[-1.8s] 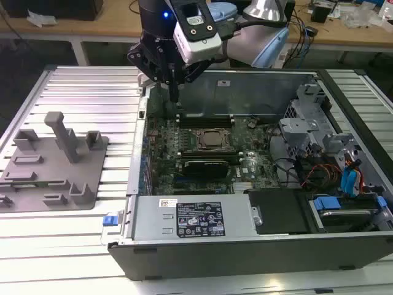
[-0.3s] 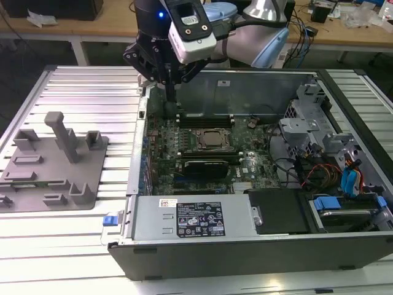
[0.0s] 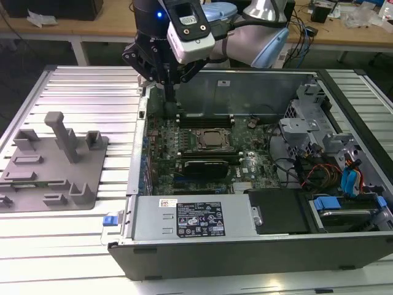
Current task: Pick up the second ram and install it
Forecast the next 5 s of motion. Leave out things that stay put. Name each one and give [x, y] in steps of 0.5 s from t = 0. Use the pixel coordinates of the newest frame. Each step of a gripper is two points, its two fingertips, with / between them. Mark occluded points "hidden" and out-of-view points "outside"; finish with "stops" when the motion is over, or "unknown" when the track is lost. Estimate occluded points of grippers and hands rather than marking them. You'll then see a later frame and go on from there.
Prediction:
gripper: [169, 108]/[169, 108] [163, 108]/[163, 108] [156, 108]/[156, 108] [149, 108]/[149, 108] [143, 108]/[143, 108] [137, 108]/[137, 108] [133, 108]/[133, 108] [124, 108]/[124, 108] [114, 108]/[114, 108] [103, 108]/[103, 108] [96, 108]/[96, 108]

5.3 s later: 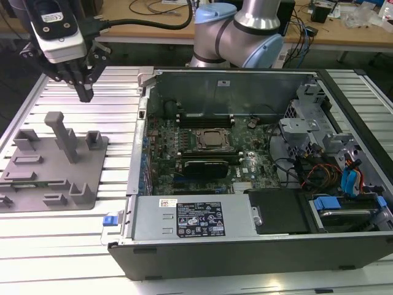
gripper: [90, 108]/[90, 108] [84, 108]/[84, 108] [74, 108]/[74, 108] [65, 109]/[65, 109] [57, 109]/[57, 109] [51, 109]/[51, 109] [45, 110]/[45, 110] [39, 111]/[39, 111] [32, 112]/[32, 112] [22, 113]/[22, 113] [15, 115]/[15, 115]

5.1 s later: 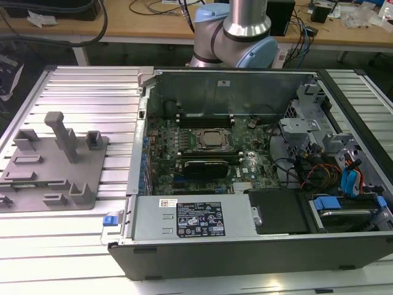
gripper: [13, 116]/[13, 116] [11, 122]/[11, 122] [10, 127]/[10, 127] [9, 131]/[9, 131] [8, 136]/[8, 136] [9, 144]/[9, 144] [10, 149]/[10, 149] stops

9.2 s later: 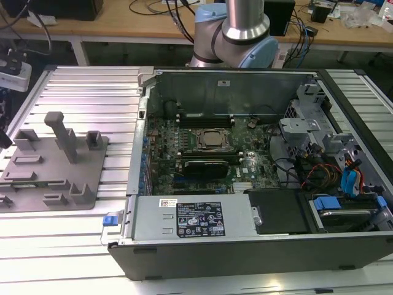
gripper: [6, 153]/[6, 153] [5, 154]/[5, 154] [5, 155]/[5, 155] [5, 156]/[5, 156] [7, 158]/[7, 158] [11, 164]/[11, 164] [13, 169]/[13, 169] [14, 172]/[14, 172] [15, 173]/[15, 173] [16, 175]/[16, 175] [18, 179]/[18, 179]

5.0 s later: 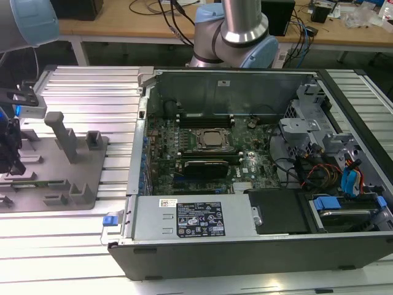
gripper: [18, 179]/[18, 179] [18, 182]/[18, 182] [18, 185]/[18, 185] [18, 186]/[18, 186] [19, 185]/[18, 187] [20, 181]/[16, 191] [21, 183]/[18, 193] [22, 185]/[18, 195] stops

